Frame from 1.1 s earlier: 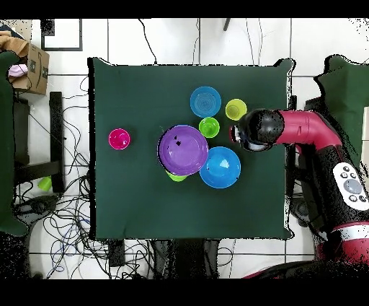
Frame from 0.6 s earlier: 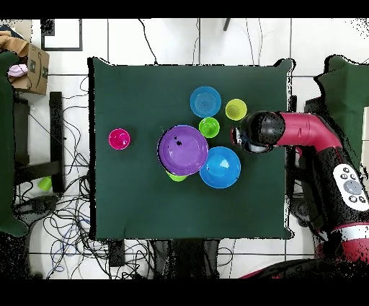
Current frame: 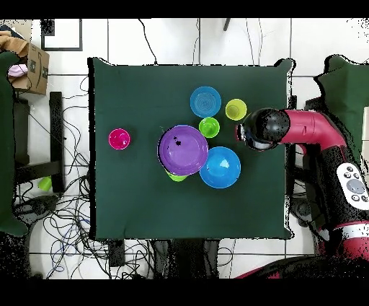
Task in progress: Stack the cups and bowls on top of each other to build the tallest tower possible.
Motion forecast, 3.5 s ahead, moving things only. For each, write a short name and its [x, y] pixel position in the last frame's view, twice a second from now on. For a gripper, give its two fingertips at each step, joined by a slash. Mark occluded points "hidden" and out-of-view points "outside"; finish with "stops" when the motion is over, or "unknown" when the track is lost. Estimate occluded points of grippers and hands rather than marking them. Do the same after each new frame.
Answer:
gripper: [242, 133]/[253, 132] [246, 130]/[258, 130] [247, 131]/[258, 130] [250, 133]/[261, 132] [251, 133]/[262, 133] [253, 136]/[264, 136] [253, 137]/[264, 137] [249, 140]/[260, 140]

